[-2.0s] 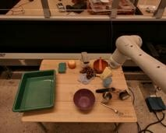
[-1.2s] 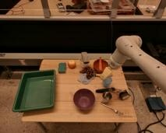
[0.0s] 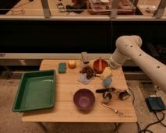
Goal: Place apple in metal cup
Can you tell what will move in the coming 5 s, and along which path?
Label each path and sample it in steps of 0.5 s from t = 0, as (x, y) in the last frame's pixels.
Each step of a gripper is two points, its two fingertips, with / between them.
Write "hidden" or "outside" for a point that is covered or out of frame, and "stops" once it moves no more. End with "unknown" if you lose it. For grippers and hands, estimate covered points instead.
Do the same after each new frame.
robot's right gripper: (112, 69)/(102, 79) (112, 69)/(102, 79) (100, 59)/(92, 72) (93, 57)/(86, 70) (93, 56)/(86, 70) (90, 47)/(84, 61) (81, 42)/(77, 58) (75, 43)/(73, 58) (73, 48)/(71, 62) (70, 51)/(67, 64) (72, 56)/(69, 69)

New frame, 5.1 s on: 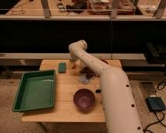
red-yellow apple: (72, 64) (72, 64) (72, 65) (72, 62) (73, 58) (76, 53) (78, 54) (80, 56) (80, 56) (88, 62) (104, 71)
robot's right gripper: (72, 56)/(70, 69) (72, 58)/(69, 70) (71, 60)/(69, 71) (71, 64)/(70, 68) (73, 61)/(73, 62) (76, 54)/(76, 55) (80, 57)/(80, 58) (81, 59)/(81, 60) (81, 59)/(81, 60) (87, 62)/(87, 63) (104, 74)/(104, 75)

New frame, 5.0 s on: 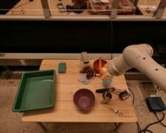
red-yellow apple: (104, 71) (106, 76) (107, 78) (111, 84) (111, 91) (110, 93) (109, 92) (107, 92) stops
robot's right gripper: (104, 74)/(104, 75) (106, 80)/(106, 81) (107, 79)/(106, 80) (111, 87)/(111, 88) (112, 95)/(112, 96) (111, 96)/(110, 97) (109, 95)/(109, 96) (107, 94)/(107, 95) (107, 94)/(107, 95) (108, 91)/(105, 99) (110, 87)/(104, 102)

